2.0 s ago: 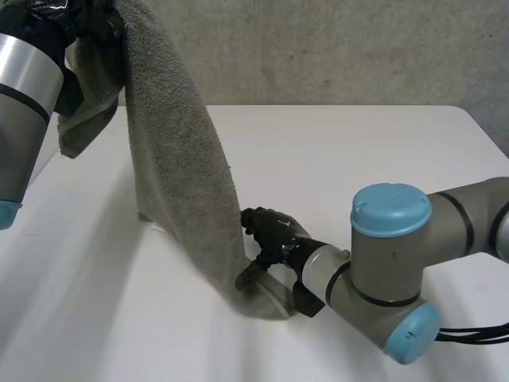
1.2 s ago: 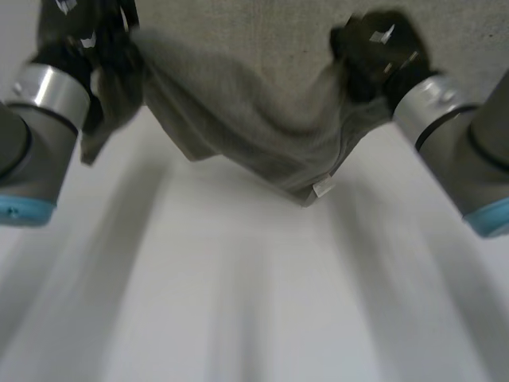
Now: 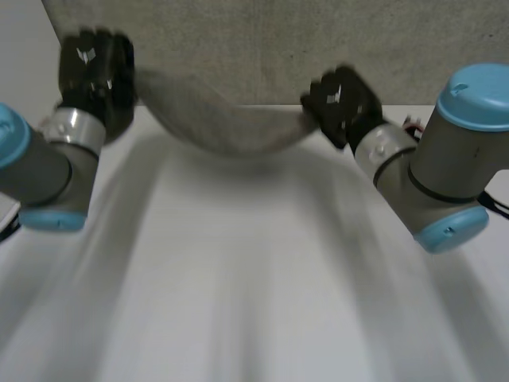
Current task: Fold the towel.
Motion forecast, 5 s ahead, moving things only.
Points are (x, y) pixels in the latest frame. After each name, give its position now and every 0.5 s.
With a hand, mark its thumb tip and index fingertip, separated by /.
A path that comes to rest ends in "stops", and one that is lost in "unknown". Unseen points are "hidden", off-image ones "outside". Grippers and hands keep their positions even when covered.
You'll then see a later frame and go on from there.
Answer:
gray towel: (221, 118) (251, 217) (242, 234) (233, 250) (234, 255) (235, 256) (241, 265) (253, 178) (258, 110) (247, 188) (256, 209)
left black-gloved robot hand: (125, 103)/(131, 78) (142, 213)/(150, 189) (138, 203)/(155, 159) (133, 194)/(159, 128) (179, 195)/(203, 141) (207, 233)/(236, 190) (213, 273)/(249, 245) (184, 164)/(208, 140) (156, 87)/(168, 64) (163, 226)/(183, 179) (172, 244)/(201, 177)
right black-gloved robot hand: (332, 139)/(306, 107) (364, 224)/(340, 203) (367, 241)/(342, 220) (370, 258)/(343, 237) (381, 253)/(355, 230) (378, 256)/(354, 235) (377, 258)/(352, 238) (384, 169)/(362, 138) (380, 108)/(357, 69) (349, 213)/(317, 184) (357, 250)/(327, 224)

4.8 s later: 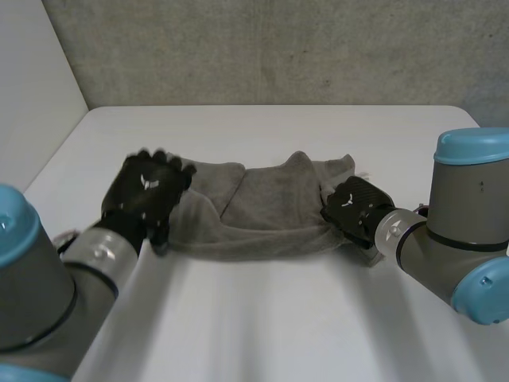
gray towel: (255, 208) (258, 211) (258, 210) (273, 150) (269, 153) (260, 175) (250, 198) (246, 205) (245, 208) (231, 157) (284, 184)
left black-gloved robot hand: (160, 251)/(192, 171) (189, 233)/(216, 187) (181, 215)/(201, 190) (120, 111)/(134, 84) (105, 120)/(118, 93) (104, 162)/(117, 138) (104, 205)/(116, 183) (95, 212)/(107, 190) (84, 209)/(96, 187) (41, 124)/(55, 98) (80, 107)/(89, 87)
right black-gloved robot hand: (355, 241)/(324, 215) (359, 264)/(330, 237) (363, 255)/(332, 228) (389, 147)/(355, 111) (388, 156)/(350, 117) (379, 202)/(337, 161) (370, 247)/(323, 204) (365, 271)/(334, 231) (364, 274)/(350, 243) (424, 134)/(406, 108) (386, 95)/(368, 66)

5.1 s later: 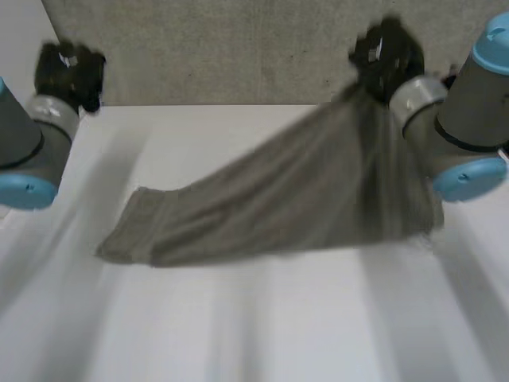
gray towel: (298, 193) (273, 201) (276, 203) (284, 202) (288, 204) (276, 227) (274, 241) (256, 245) (256, 243) (254, 246) (254, 247)
left black-gloved robot hand: (92, 108)/(99, 90) (126, 176)/(135, 131) (149, 220)/(164, 172) (163, 251)/(182, 213) (145, 248)/(160, 226) (87, 245)/(102, 221) (79, 253)/(91, 230) (79, 244)/(101, 181) (136, 220)/(161, 173) (139, 215)/(161, 177) (135, 220)/(154, 187)
right black-gloved robot hand: (373, 93)/(355, 64) (376, 144)/(355, 107) (403, 171)/(380, 132) (428, 190)/(403, 150) (429, 208)/(400, 169) (433, 232)/(397, 197) (414, 218)/(378, 189) (401, 220)/(367, 193) (394, 208)/(363, 181) (388, 228)/(356, 201) (384, 239)/(351, 210)

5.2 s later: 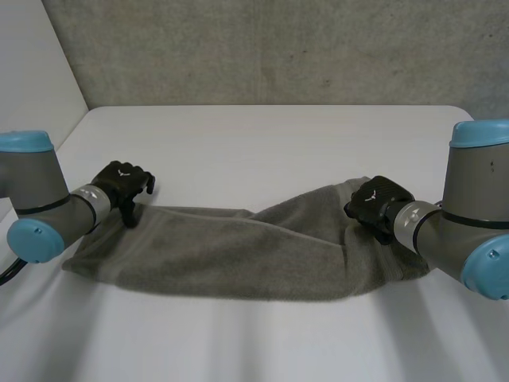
gray towel: (254, 247) (254, 247) (253, 247) (253, 247) (245, 239) (236, 231) (234, 232) (234, 234) (232, 235) (294, 239) (348, 243)
left black-gloved robot hand: (131, 224)/(150, 192) (130, 225)/(146, 204) (122, 212)/(132, 200) (125, 220)/(141, 202) (101, 205)/(113, 186) (82, 214)/(92, 193) (80, 226)/(92, 199) (81, 238)/(96, 202) (88, 259)/(107, 225) (92, 256)/(112, 217) (110, 243)/(129, 197)
right black-gloved robot hand: (383, 240)/(349, 212) (382, 243)/(348, 214) (382, 243)/(348, 214) (382, 243)/(347, 215) (387, 224)/(353, 195) (374, 198)/(346, 173) (386, 212)/(355, 175) (404, 235)/(369, 182) (403, 240)/(376, 201) outside outside

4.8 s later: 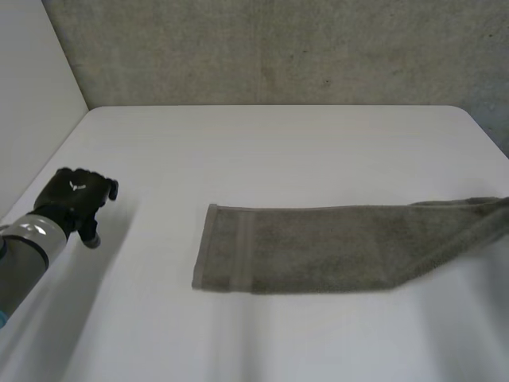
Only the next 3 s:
gray towel: (358, 243) (333, 244) (309, 244) (284, 245) (278, 249) (272, 254) (266, 258)
left black-gloved robot hand: (93, 244)/(112, 198) (135, 243)/(154, 196) (178, 243)/(195, 194) (220, 243)/(237, 193) (206, 218)/(216, 166) (192, 193)/(195, 140) (178, 169)/(174, 113)
right black-gloved robot hand: outside outside outside (382, 297)/(349, 240) (357, 280)/(321, 215) (331, 263)/(293, 191) (306, 247)/(265, 167)

